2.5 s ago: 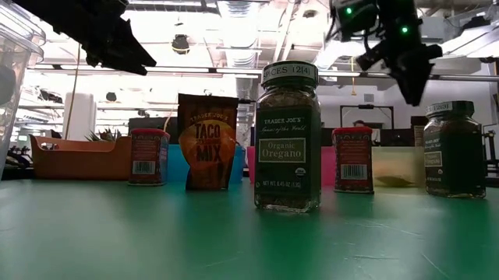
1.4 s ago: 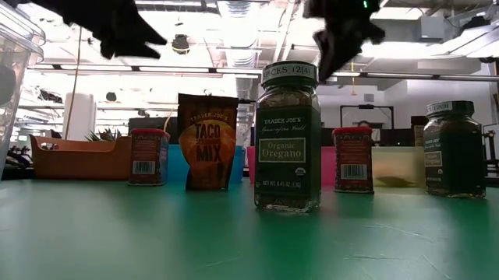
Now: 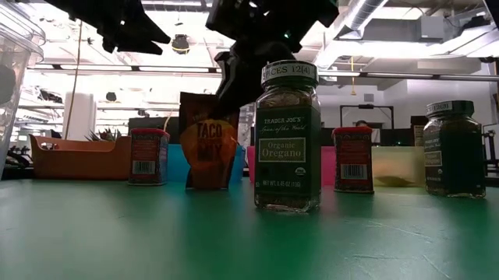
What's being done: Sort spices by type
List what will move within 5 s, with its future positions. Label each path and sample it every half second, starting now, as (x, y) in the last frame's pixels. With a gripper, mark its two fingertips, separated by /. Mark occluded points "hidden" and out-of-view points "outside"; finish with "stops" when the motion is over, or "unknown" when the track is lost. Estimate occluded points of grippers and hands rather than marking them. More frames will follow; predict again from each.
taco seasoning packet: (209, 141) (292, 92) (365, 91) (388, 106) (399, 121) (410, 136) (414, 143) (416, 152) stops
robot's left gripper: (162, 52)/(169, 43) (161, 54)/(169, 45) (161, 55)/(168, 47) (161, 55)/(168, 47) (160, 56)/(167, 48) (160, 57)/(167, 49) (160, 57)/(167, 49) (160, 57)/(167, 49) (160, 57)/(167, 49) (156, 70)/(159, 58) (172, 84)/(162, 85)
robot's right gripper: (214, 115)/(213, 114) (290, 72)/(290, 72) (364, 73)/(364, 73) (401, 96)/(401, 96) (414, 119)/(414, 119) (413, 123)/(413, 123) (415, 127)/(415, 127) (413, 129)/(417, 128) (399, 99)/(403, 98) (322, 53)/(324, 57) (304, 75)/(307, 77)

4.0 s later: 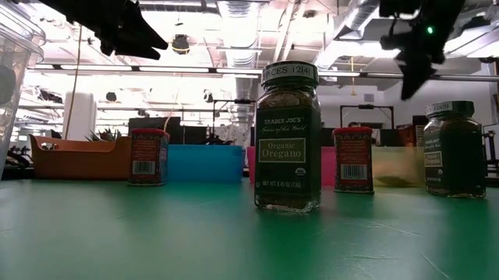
red paprika tin: (148, 157) (148, 157) (148, 157) (147, 157) (146, 157) (146, 157) (146, 157) (146, 157) (145, 157) (160, 144) (193, 109)
robot's left gripper: (160, 57)/(167, 49) (156, 70)/(159, 58) (172, 84)/(162, 85) (176, 117)/(152, 127) (160, 101)/(132, 106) (158, 104)/(124, 107) (172, 116)/(136, 123) (163, 121)/(126, 125) (165, 141)/(127, 143) (163, 143)/(137, 144) (208, 84)/(189, 89)
robot's right gripper: (399, 99)/(403, 98) (322, 53)/(324, 57) (304, 75)/(307, 77) (322, 60)/(326, 61) (327, 71)/(331, 72) (324, 68)/(328, 70) (320, 60)/(324, 62) (320, 59)/(324, 61) (320, 57)/(323, 60) (321, 59)/(324, 61) (323, 78)/(328, 79)

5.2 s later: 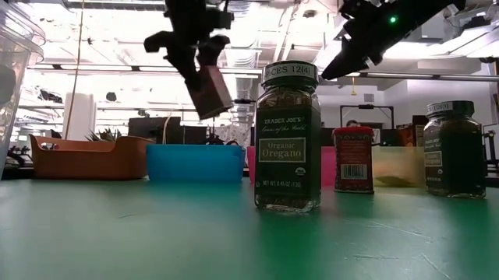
red paprika tin: (209, 93) (196, 129) (187, 159) stops
red paprika tin: (353, 160) (353, 160) (353, 160) (353, 160) (351, 160) (340, 160) (329, 160) (322, 159) stops
robot's left gripper: (208, 87)/(195, 90) (188, 128)/(180, 129) (183, 144)/(174, 146) (194, 116)/(184, 121) (218, 87)/(214, 87) (217, 81)/(212, 80) (210, 83)/(204, 85) (211, 83)/(204, 81) (236, 76)/(239, 64) (291, 97)/(306, 87) (304, 122)/(328, 116)
robot's right gripper: (322, 76)/(326, 77) (321, 75)/(325, 76) (322, 76)/(326, 76) (326, 81)/(330, 81) (339, 81)/(337, 84) (375, 118)/(357, 112) (368, 145)/(348, 134) (322, 128)/(321, 123) (332, 89)/(331, 84) (351, 76)/(357, 77) (342, 67)/(350, 66)

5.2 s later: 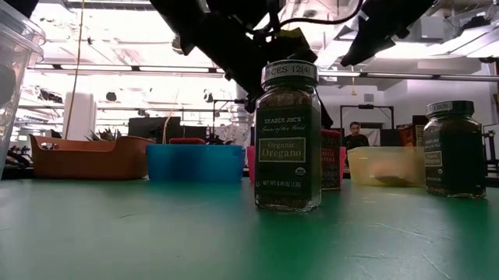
red paprika tin: (322, 159) (322, 159) (325, 158) (331, 142) hidden (227, 114) (223, 132) (221, 151) (219, 159) stops
robot's left gripper: (300, 125)/(324, 121) (304, 137)/(328, 134) (307, 141)/(319, 139) (309, 111)/(318, 110) (255, 78)/(263, 78) (215, 107)/(228, 107) (216, 128)/(230, 128) (215, 136)/(230, 138) (226, 105)/(242, 105) (257, 63)/(254, 43) (274, 39)/(270, 3)
robot's right gripper: (341, 64)/(350, 63) (346, 65)/(355, 64) (348, 64)/(356, 63) (350, 65)/(359, 63) (354, 63)/(363, 60) (353, 62)/(362, 59) (353, 62)/(362, 59) (353, 60)/(361, 57) (353, 60)/(361, 57) (358, 57)/(360, 58) (351, 74)/(358, 72)

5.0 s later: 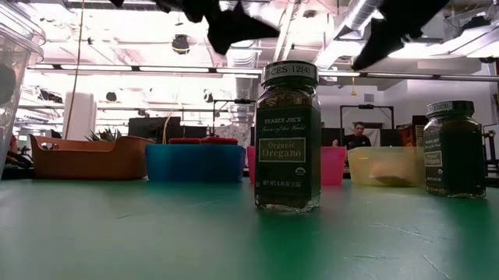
glass oregano jar: (288, 138) (288, 138) (291, 138) (295, 138) (302, 138) (309, 137) (304, 131) (261, 98) (192, 87) (130, 89) (97, 115)
robot's left gripper: (274, 33)/outside (314, 47)/(310, 15) (309, 62)/(282, 37) (312, 79)/(281, 65) (308, 125)/(281, 123) (315, 118)/(300, 115) (307, 116)/(296, 112) (263, 100)/(254, 93) (194, 82)/(192, 77) (123, 84)/(132, 84) (95, 106)/(106, 110)
robot's right gripper: (350, 70)/(357, 69) (356, 92)/(363, 87) stops

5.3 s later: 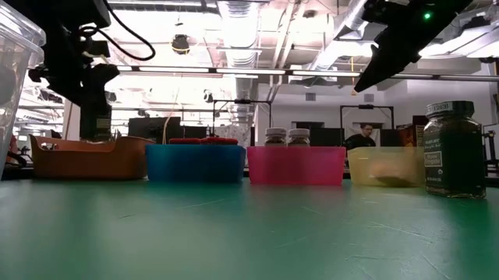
glass oregano jar: (96, 117) (110, 136) (116, 147) stops
robot's left gripper: (93, 108)/(106, 110) (107, 118)/(120, 122) (118, 137)/(130, 140) (112, 144)/(126, 148) (119, 122)/(135, 127) (158, 99)/(167, 95) (173, 79)/(175, 74) stops
robot's right gripper: (354, 89)/(361, 85) (351, 86)/(358, 83) (352, 85)/(358, 82) (352, 84)/(357, 82) (352, 85)/(357, 82) (361, 91)/(361, 94) (407, 84)/(392, 94) (452, 95)/(434, 103) (490, 111)/(469, 117) (456, 127)/(435, 132) (449, 133)/(428, 137)

